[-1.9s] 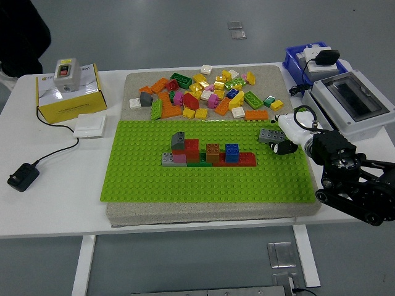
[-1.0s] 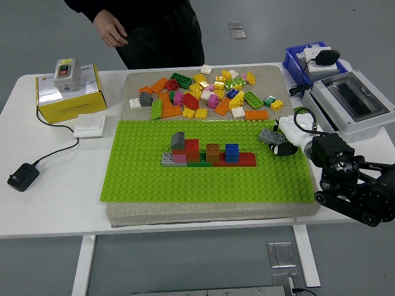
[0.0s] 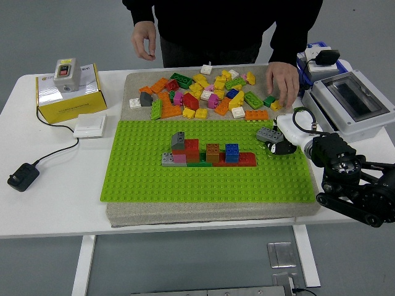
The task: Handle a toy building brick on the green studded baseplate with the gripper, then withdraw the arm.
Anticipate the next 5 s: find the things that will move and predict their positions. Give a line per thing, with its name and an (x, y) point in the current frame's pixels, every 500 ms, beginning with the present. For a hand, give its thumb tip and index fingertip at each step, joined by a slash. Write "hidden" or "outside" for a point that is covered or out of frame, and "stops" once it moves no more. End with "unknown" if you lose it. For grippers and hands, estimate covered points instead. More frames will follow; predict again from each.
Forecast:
grey 2x4 toy brick: (270, 136) (268, 138) (271, 137) (270, 138) (261, 148) (266, 154) (268, 157) (268, 157) (269, 158) stops
white and black robot hand: (266, 144)/(275, 129) (265, 146)/(273, 131) (268, 144)/(276, 130) (269, 147)/(276, 131) (261, 157)/(266, 140) (266, 163)/(270, 147) (268, 166)/(271, 149) (268, 166)/(271, 149) (268, 167)/(272, 151) stops
human hand on the left: (152, 55)/(153, 59) (159, 65)/(157, 72) (165, 88)/(155, 105) (164, 116)/(150, 135) stops
human hand on the right: (270, 93)/(281, 105) (272, 99)/(279, 119) (270, 94)/(277, 119) (270, 91)/(278, 121) (270, 92)/(277, 124) stops

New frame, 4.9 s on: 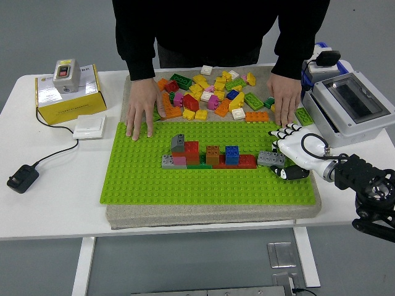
white and black robot hand: (271, 168)/(275, 152) (270, 169)/(273, 153) (271, 168)/(274, 152) (271, 168)/(274, 152) (273, 163)/(271, 150) (275, 159)/(270, 149) (276, 158)/(269, 149) (275, 159)/(267, 148) (275, 161)/(265, 145) (273, 168)/(265, 144) (276, 162)/(268, 135)

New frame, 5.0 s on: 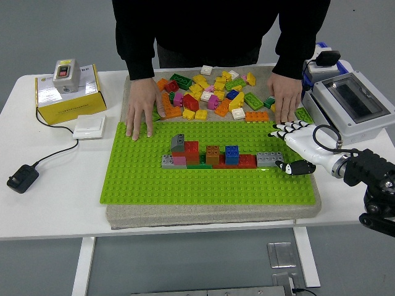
white and black robot hand: (276, 162)/(268, 135) (276, 158)/(270, 133) (278, 154)/(270, 138) (280, 152)/(269, 146) (280, 153)/(271, 151) (279, 155)/(271, 155) (277, 154)/(268, 155) (274, 157)/(266, 158) (272, 160)/(265, 162) (272, 160)/(265, 162) (276, 150)/(267, 152)

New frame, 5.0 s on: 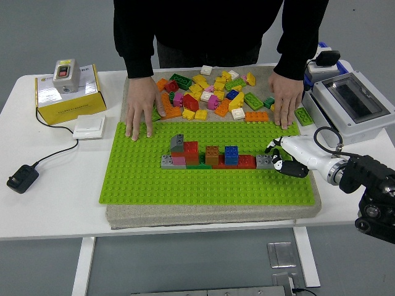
white and black robot hand: (276, 150)/(267, 152) (284, 154)/(276, 157) (282, 157)/(275, 158) (281, 160)/(274, 160) (284, 147)/(274, 148) (288, 124)/(274, 123) (299, 109)/(288, 101) (317, 94)/(313, 83) (326, 83)/(326, 74) (339, 72)/(324, 71) (350, 62)/(325, 65)
human hand on the right: (272, 92)/(278, 125) (271, 91)/(277, 125) (271, 91)/(277, 125) (271, 90)/(277, 125) (271, 89)/(277, 124) (272, 88)/(277, 124) (233, 65)/(243, 85) (195, 42)/(209, 46) outside outside outside

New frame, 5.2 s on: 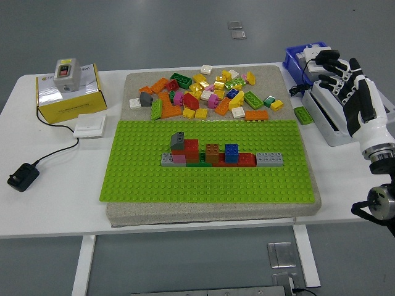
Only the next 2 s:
white and black robot hand: (353, 59)/(327, 62) (368, 49)/(341, 49) (372, 46)/(345, 46) stops

